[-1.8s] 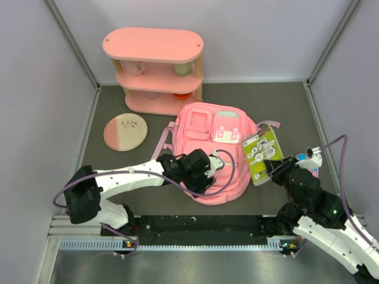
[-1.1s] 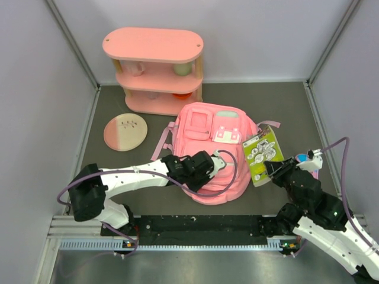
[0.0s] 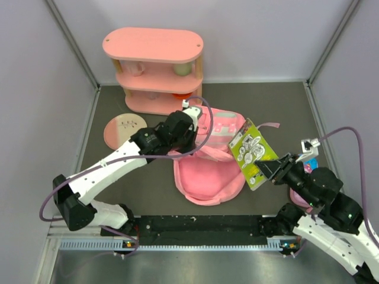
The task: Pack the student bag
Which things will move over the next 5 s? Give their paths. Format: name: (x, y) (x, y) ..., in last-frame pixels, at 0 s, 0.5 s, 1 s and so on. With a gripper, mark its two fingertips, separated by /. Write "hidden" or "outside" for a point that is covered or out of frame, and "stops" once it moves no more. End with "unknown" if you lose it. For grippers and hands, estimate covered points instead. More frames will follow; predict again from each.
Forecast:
pink backpack: (210, 154) (213, 151) (214, 151) (216, 150) (220, 149) stops
green book: (253, 154) (222, 177) (220, 179) (220, 175) (223, 167) (222, 172) (222, 166) (229, 156) (225, 145) stops
robot's left gripper: (194, 146)/(194, 146) (196, 132)/(196, 132) (200, 131)/(200, 131) (203, 131)/(203, 131) (206, 131)/(206, 131) (206, 131)/(206, 131) (207, 133)/(207, 133) (209, 136)/(209, 136) stops
robot's right gripper: (255, 161)/(257, 162) (234, 182)/(235, 181) (224, 190)/(225, 190) (228, 178)/(229, 180) (228, 172)/(228, 175) (230, 178)/(230, 181) (228, 173)/(228, 175) (233, 159)/(233, 162) (225, 144)/(225, 147) (225, 151)/(227, 163) (231, 157)/(232, 162)

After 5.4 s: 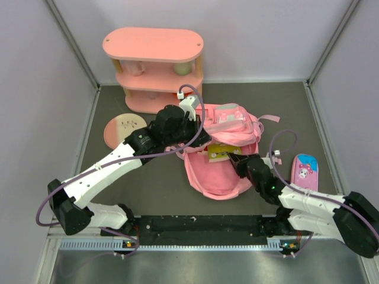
pink backpack: (220, 149) (220, 149) (219, 149) (218, 151) (218, 152) (219, 152) (219, 152) (219, 152) (219, 152) (215, 154) (205, 158)
robot's left gripper: (211, 138)/(211, 138) (211, 138)/(211, 138) (210, 140)/(210, 140) (209, 141)/(209, 141) (207, 148)/(207, 148) (190, 162)/(204, 166) (162, 152)/(182, 152) (173, 150)/(189, 149) (179, 150)/(192, 148) (187, 157)/(190, 156) (184, 180)/(196, 177)
robot's right gripper: (230, 156)/(230, 157) (219, 144)/(219, 145) (218, 139)/(220, 151) (218, 156)/(225, 165) (219, 179)/(225, 178) (244, 161)/(253, 166) (253, 164)/(265, 175) (245, 169)/(259, 182) (241, 166)/(254, 178) (238, 168)/(251, 177) (228, 144)/(243, 151)

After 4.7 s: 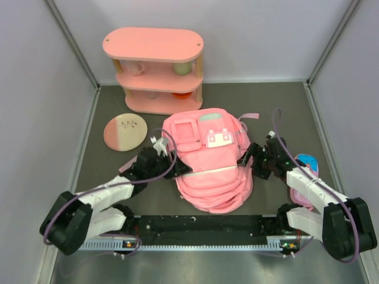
pink backpack: (209, 159) (201, 157) (201, 157) (206, 153) (210, 150) (215, 148) (217, 147) (219, 147) (220, 147) stops
robot's left gripper: (185, 171)/(192, 169) (181, 181)/(194, 177) (175, 178)/(187, 177) (189, 177)/(198, 175) (197, 173)/(205, 170) (201, 168)/(210, 165) (187, 166)/(202, 166) (182, 164)/(199, 163) (184, 163)/(199, 161) (191, 162)/(194, 161) (192, 160)/(193, 160)
robot's right gripper: (236, 163)/(250, 172) (231, 131)/(246, 138) (240, 163)/(248, 168) (236, 183)/(240, 185) (232, 195)/(237, 196) (232, 174)/(238, 177) (239, 166)/(247, 169) (241, 172)/(249, 177) (216, 186)/(227, 188) (208, 176)/(215, 180) (212, 176)/(216, 178)

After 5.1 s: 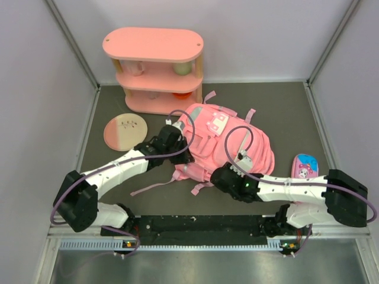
pink backpack: (223, 146) (223, 146) (223, 145) (223, 145) (224, 144) (225, 143) (227, 142) (226, 142) (227, 141) (228, 142) (230, 143)
robot's left gripper: (192, 160)/(194, 160) (193, 161)/(194, 160) (193, 160)/(194, 160) (194, 159)/(195, 159) (195, 160)/(195, 160) (191, 165)/(191, 165) (190, 154)/(205, 158) (205, 155)/(215, 174) (206, 152)/(212, 166) (211, 155)/(213, 158) (215, 161)/(217, 163)
robot's right gripper: (213, 177)/(216, 179) (212, 177)/(216, 180) (214, 177)/(215, 177) (214, 173)/(220, 177) (218, 172)/(220, 173) (236, 175)/(237, 176) (241, 171)/(249, 177) (243, 171)/(252, 177) (247, 169)/(255, 175) (242, 175)/(249, 180) (232, 176)/(238, 180)

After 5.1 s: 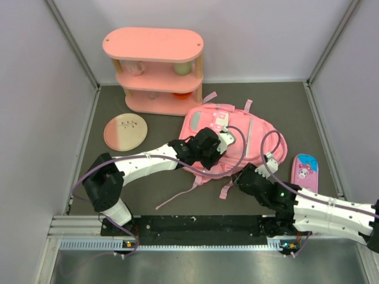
robot's right gripper: (233, 175)/(240, 179) (241, 176)/(249, 176) (238, 172)/(244, 172) (240, 170)/(243, 171) (242, 171)/(243, 171) (240, 174)/(244, 174) (237, 172)/(245, 172) (242, 170)/(242, 170) (241, 170)/(245, 170) (240, 170)/(241, 170) (243, 171)/(249, 172)

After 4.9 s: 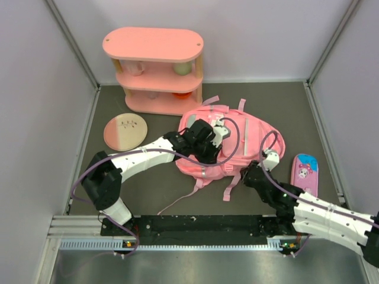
pink backpack: (227, 143) (227, 143) (227, 143) (227, 143) (227, 143) (225, 143) (221, 145) (216, 148) (214, 149) (213, 149) (205, 150)
robot's left gripper: (213, 162)/(215, 164) (213, 162)/(215, 164) (212, 162)/(214, 164) (213, 161)/(215, 163) (213, 161)/(215, 163) (210, 161)/(212, 163) (201, 162)/(203, 164) (181, 159)/(196, 164) (173, 188)/(187, 182) (179, 174)/(183, 171) (167, 163)/(167, 163)
robot's right gripper: (242, 171)/(246, 172) (241, 172)/(247, 173) (242, 172)/(244, 172) (241, 170)/(245, 170) (242, 168)/(244, 168) (243, 170)/(243, 170) (246, 175)/(246, 175) (238, 182)/(238, 182) (236, 186)/(236, 186) stops

